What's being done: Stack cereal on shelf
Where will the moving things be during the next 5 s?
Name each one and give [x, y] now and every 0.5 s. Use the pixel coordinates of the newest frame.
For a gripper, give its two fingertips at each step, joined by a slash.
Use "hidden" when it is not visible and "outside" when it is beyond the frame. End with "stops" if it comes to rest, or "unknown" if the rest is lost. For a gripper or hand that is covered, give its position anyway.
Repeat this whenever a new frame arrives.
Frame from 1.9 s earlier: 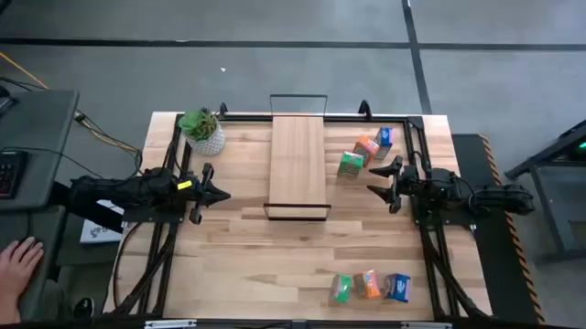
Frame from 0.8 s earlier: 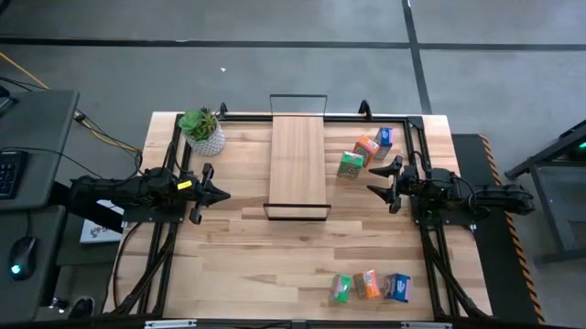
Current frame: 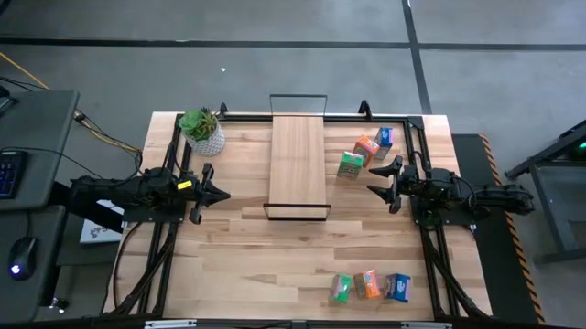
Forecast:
robot's right gripper: [366, 186]/[368, 171] [366, 186]/[368, 171] [366, 186]/[368, 171] [366, 186]/[368, 171] [384, 159]/[385, 147] [362, 143]/[374, 133] [349, 133]/[363, 124] [383, 128]/[399, 125] [382, 127]/[397, 128] [379, 130]/[394, 131] [377, 127]/[392, 127]

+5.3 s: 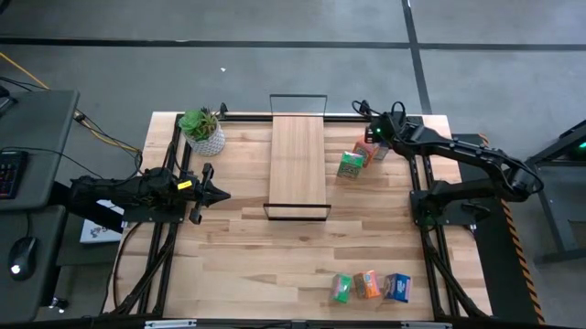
blue cereal box: [383, 143] [383, 143] [383, 143] [383, 143] [384, 143] hidden hidden [321, 126] stops
robot's right gripper: [378, 131]/[393, 131] [380, 135]/[396, 135] [376, 138]/[391, 138] [379, 137]/[391, 137] [382, 113]/[390, 111] [325, 115]/[333, 111] [317, 120]/[324, 117] [316, 120]/[323, 118] [317, 120]/[324, 118] [317, 120]/[325, 119] [312, 120]/[324, 117]

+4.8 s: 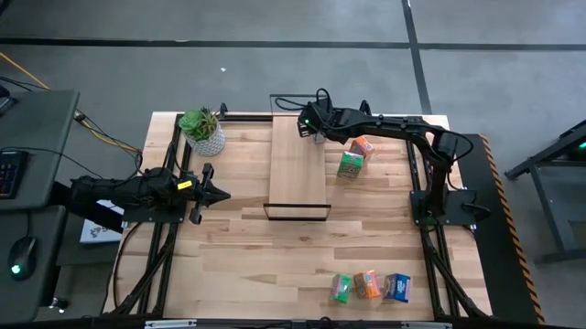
robot's right gripper: [314, 121]/[326, 118] [311, 122]/[324, 120] [313, 131]/[325, 127] [311, 136]/[323, 133] [310, 141]/[321, 137] [314, 144]/[326, 140] [323, 157]/[333, 149] [334, 160]/[342, 149] [349, 174]/[356, 162] [348, 160]/[354, 146] [348, 158]/[355, 145]

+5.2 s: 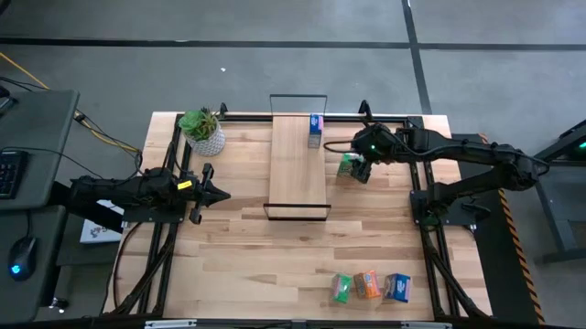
green cereal box: [350, 165] [350, 165] [350, 165] [350, 165] [350, 165] [347, 165] hidden hidden hidden [324, 155] [323, 155]
robot's right gripper: [349, 161]/[357, 145] [347, 164]/[355, 149] [347, 166]/[353, 151] [347, 170]/[352, 154] [350, 172]/[356, 157] [350, 169]/[353, 163] [333, 153]/[338, 150] [319, 154]/[325, 150] [318, 151]/[324, 148] [318, 149]/[326, 146] [313, 148]/[324, 144]

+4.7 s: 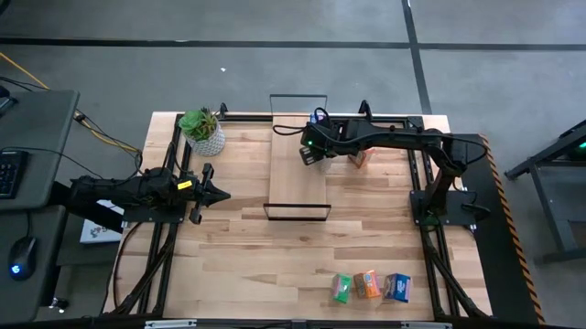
robot's right gripper: [316, 150]/[327, 145] [314, 144]/[325, 140] [310, 138]/[321, 130] [332, 163]/[334, 160] [335, 167]/[335, 167] [330, 161]/[330, 161] [331, 154]/[331, 154] [327, 151]/[327, 151] [326, 149]/[326, 149] [328, 157]/[328, 157] [323, 156]/[323, 156]

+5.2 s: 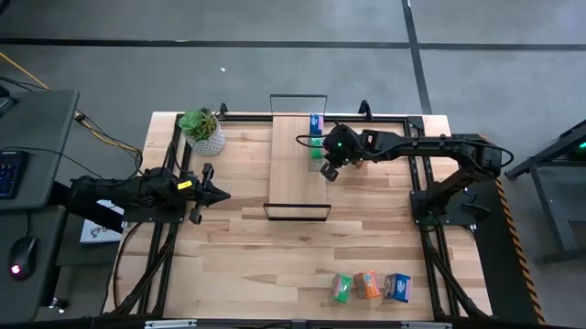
orange cereal box: [361, 153] hidden [361, 153] [361, 153] [355, 160] [347, 170] [339, 179] [328, 182] [320, 181] stops
robot's right gripper: [325, 157]/[325, 157] [350, 150]/[351, 150] [355, 143]/[369, 134] [354, 151]/[368, 141] [357, 152]/[369, 144] [360, 152]/[367, 147] [348, 172]/[353, 167] [330, 177]/[337, 173] [321, 177]/[328, 173] [319, 178]/[325, 173] [316, 177]/[325, 169]

